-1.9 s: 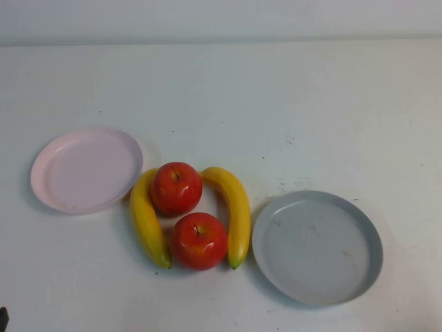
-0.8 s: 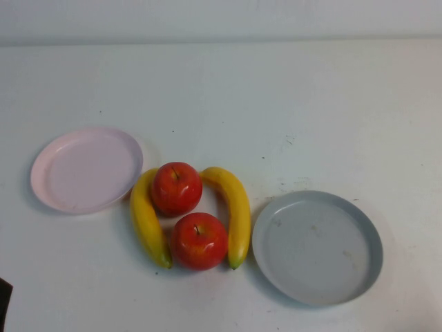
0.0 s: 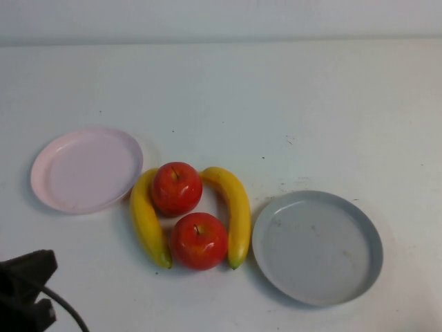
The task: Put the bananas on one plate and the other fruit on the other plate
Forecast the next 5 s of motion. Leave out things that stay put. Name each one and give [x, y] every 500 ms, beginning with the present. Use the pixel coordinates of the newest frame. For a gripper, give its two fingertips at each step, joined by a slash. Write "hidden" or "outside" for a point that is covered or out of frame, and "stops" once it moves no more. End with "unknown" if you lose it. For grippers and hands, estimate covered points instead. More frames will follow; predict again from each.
red apple: [200, 241] [200, 241] [200, 241] [200, 241] [202, 243] [207, 242] [153, 207] [99, 172] [75, 164] [71, 173] [66, 183]
robot's left gripper: [52, 261]/[52, 261] [149, 232]/[149, 232] [172, 214]/[196, 241] [185, 201]/[207, 242] [194, 213]/[213, 254] [198, 215]/[216, 255] [202, 218]/[218, 251] [150, 160]/[180, 187] [32, 144]/[73, 145] [59, 152]/[95, 155] [59, 135]/[100, 141]

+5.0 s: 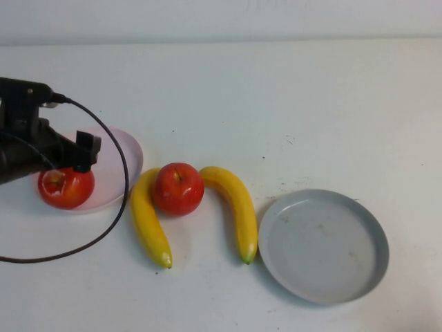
red apple: [178, 189] [178, 189] [178, 189] [178, 189] [180, 190] [181, 191] [174, 171] [136, 138] [112, 138] [112, 146] [113, 146]
robot's left gripper: [59, 135]/[100, 141] [139, 125]/[166, 153] [175, 152]/[195, 188] [170, 146]/[194, 178] [173, 163]/[195, 194] [172, 165]/[195, 195] [173, 164]/[193, 189] [101, 117]/[135, 130] [104, 120]/[138, 130] [93, 95]/[134, 103] [88, 79]/[89, 79]

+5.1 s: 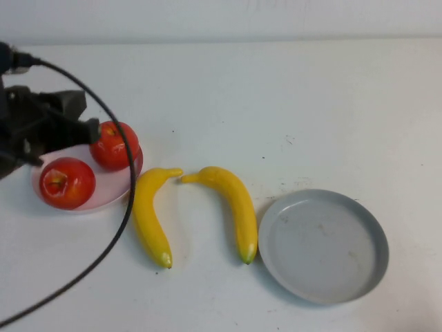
robot's left gripper: [82, 98]/[82, 98] [32, 173]/[32, 173] [21, 199]/[21, 200] outside outside outside stops
robot's right gripper: outside outside outside outside outside outside outside outside outside outside [348, 199]/[348, 199]

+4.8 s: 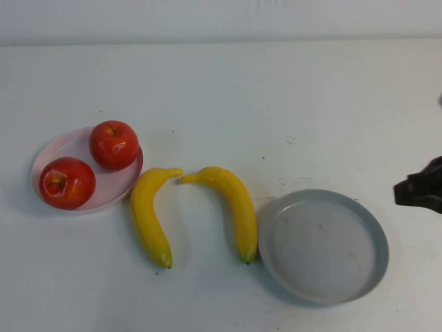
yellow banana: [234, 203] [234, 203] [234, 203] [235, 203] [232, 181] [262, 197] [300, 223] [338, 249] [344, 256] stops
robot's right gripper: [399, 203]/[399, 203] [274, 192]/[275, 192] [222, 181]/[245, 168] [222, 197]/[247, 183] [223, 184]/[239, 175] [278, 123]/[299, 114] [344, 214]/[366, 207] [335, 240]/[357, 232] [297, 203]/[326, 194] [166, 226]/[190, 208] [141, 223]/[164, 207]

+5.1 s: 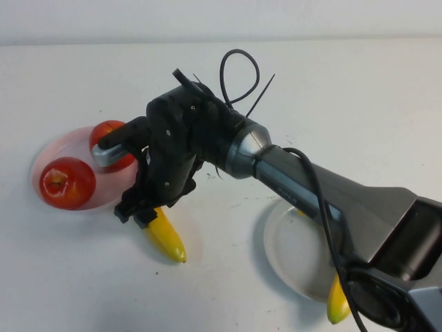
yellow banana: [343, 256] [345, 253] [345, 253] [345, 253] [345, 254] [347, 252] [353, 249] stops
yellow banana: [154, 211] [160, 199] [253, 139] [294, 148] [299, 204] [302, 238] stops
robot's right gripper: [142, 225]/[166, 207] [151, 218]/[168, 205] [216, 106]/[238, 98] [296, 212]/[319, 206] [292, 245]/[314, 240] [287, 245]/[320, 237] [324, 177]/[326, 176] outside outside outside outside

